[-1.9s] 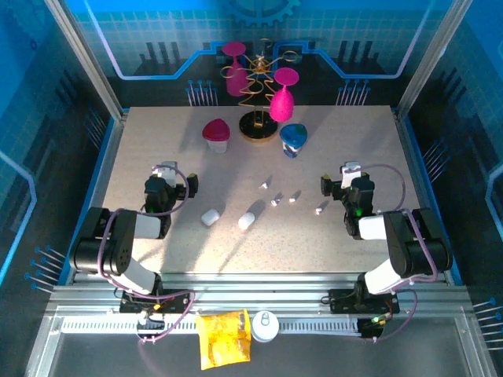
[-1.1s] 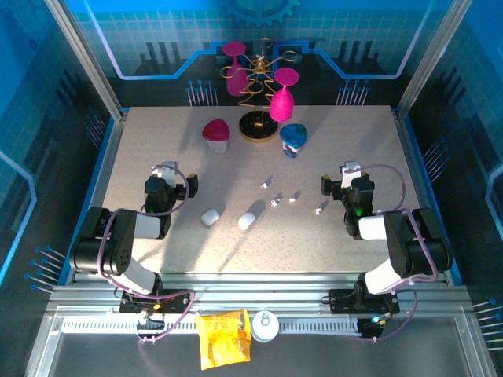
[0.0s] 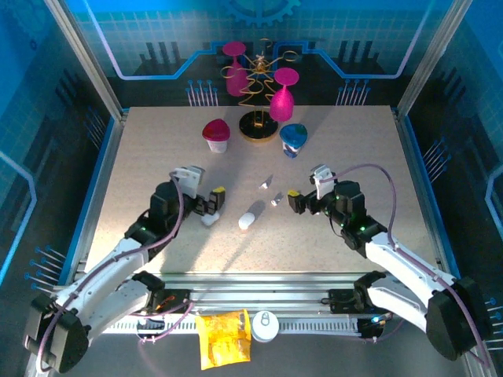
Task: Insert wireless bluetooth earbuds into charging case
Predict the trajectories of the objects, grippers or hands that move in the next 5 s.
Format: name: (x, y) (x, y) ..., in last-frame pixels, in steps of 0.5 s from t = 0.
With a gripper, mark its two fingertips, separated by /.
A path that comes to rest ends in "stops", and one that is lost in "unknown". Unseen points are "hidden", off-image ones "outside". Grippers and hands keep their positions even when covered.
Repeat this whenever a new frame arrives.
white rounded charging case: (247, 221) (247, 221) (247, 221) (247, 221) (250, 217) (259, 209) (266, 206) (269, 194) (271, 184) stops
robot's left gripper: (194, 177)/(221, 188) (221, 204)/(243, 220) (236, 214)/(252, 228) (243, 218)/(252, 226) (248, 214)/(255, 221) (259, 203)/(263, 213) (263, 206)/(266, 218) (261, 193)/(271, 221) (263, 179)/(275, 206) (272, 176)/(279, 196) (273, 178)/(280, 196)
robot's right gripper: (293, 188)/(318, 176) (293, 195)/(317, 184) (293, 199)/(318, 190) (295, 200)/(319, 191) (296, 200)/(321, 196) (281, 199)/(290, 211) (268, 203)/(270, 209) (270, 198)/(270, 201) (280, 178)/(279, 182) stops

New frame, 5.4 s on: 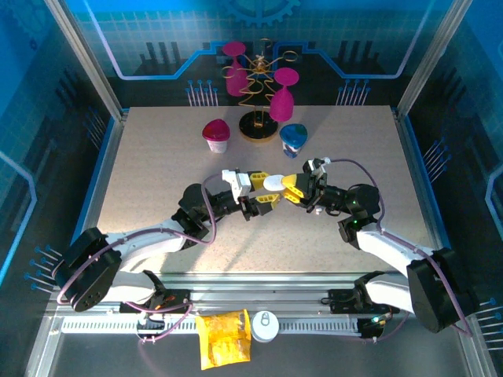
robot's right gripper: (284, 179)/(282, 183) (284, 179)/(282, 183) (284, 179)/(282, 183) (284, 179)/(282, 183) (284, 179)/(282, 183) (284, 180)/(282, 184) (286, 179)/(282, 186) (295, 175)/(291, 186) (286, 194)/(299, 186) (283, 193)/(299, 185) (284, 191)/(300, 184)

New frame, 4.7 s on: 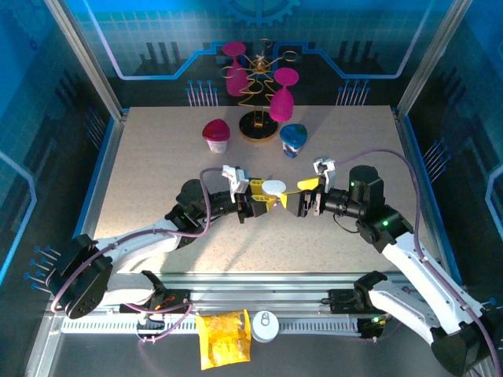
robot's right gripper: (283, 191)/(300, 184) (284, 189)/(300, 183) (286, 180)/(302, 176) (292, 178)/(309, 172) (312, 181)/(332, 185) (314, 203)/(332, 207) (316, 210)/(327, 214) (311, 205)/(321, 208) (314, 202)/(326, 204) (313, 199)/(321, 199) (315, 204)/(320, 204)

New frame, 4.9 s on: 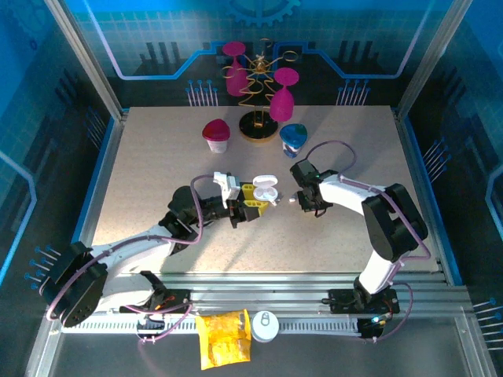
white wireless earbud: hidden hidden hidden (317, 207) hidden (298, 192) (288, 191) (281, 191) (280, 190) stops
robot's right gripper: (315, 203)/(320, 203) (315, 205)/(321, 205) (317, 206)/(319, 205) (315, 204)/(318, 205) (321, 196)/(324, 196) (311, 184)/(314, 185) (287, 181)/(289, 181) (282, 179)/(284, 180) (282, 178)/(284, 178) (280, 180)/(282, 180) (279, 180)/(289, 179)

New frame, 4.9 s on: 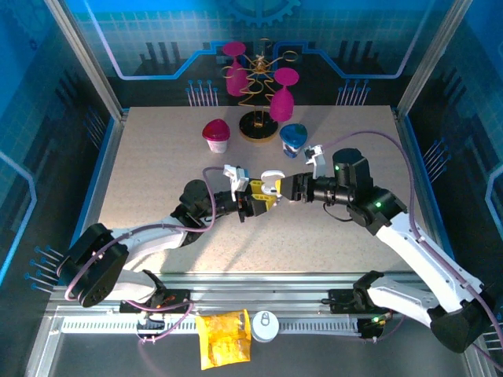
white rounded charging case: (273, 184) (270, 184) (266, 183) (263, 183) stops
white wireless earbud: (277, 188) (275, 188) (272, 187) (269, 186) stops
robot's left gripper: (273, 188)/(276, 197) (268, 185)/(270, 194) (265, 185)/(267, 194) (264, 186)/(266, 196) stops
robot's right gripper: (278, 181)/(287, 180) (297, 175)/(309, 173) (296, 190)/(310, 193) (289, 193)/(302, 194) (286, 197)/(298, 197) (285, 196)/(298, 195) (281, 199)/(294, 196) (285, 203)/(298, 199) (286, 197)/(296, 193) (288, 202)/(294, 199) (290, 200)/(293, 199)

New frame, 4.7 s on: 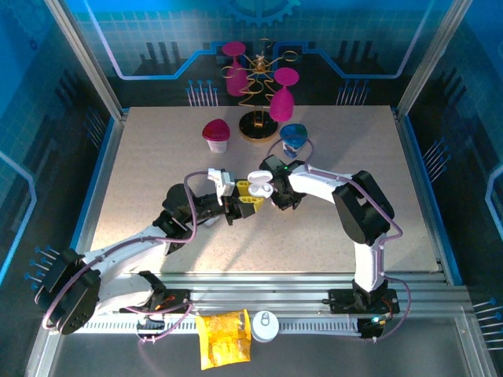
white rounded charging case: (260, 185) (261, 185) (263, 185) (264, 185) (265, 185) (265, 183) (265, 177) (264, 174) stops
white wireless earbud: (266, 188) (267, 188) (268, 188) (269, 188) (270, 188) (271, 186) (271, 180) (270, 177) hidden hidden hidden
white wireless earbud: hidden hidden hidden (303, 184) (305, 186) (303, 185) (287, 181) (264, 177) (261, 176) (258, 176) (257, 176)
robot's left gripper: (261, 188)/(263, 198) (261, 188)/(263, 198) (263, 188)/(266, 197) (264, 187)/(266, 197) (265, 187)/(267, 197) (266, 187)/(268, 196) (266, 180)/(270, 188) (265, 176)/(269, 185) stops
robot's right gripper: (289, 202)/(293, 199) (295, 196)/(298, 195) (307, 181)/(309, 181) (307, 178)/(308, 179) (308, 179)/(308, 181) (308, 178)/(309, 179) (289, 173)/(290, 174) (266, 168)/(267, 169) (260, 169)/(261, 169) stops

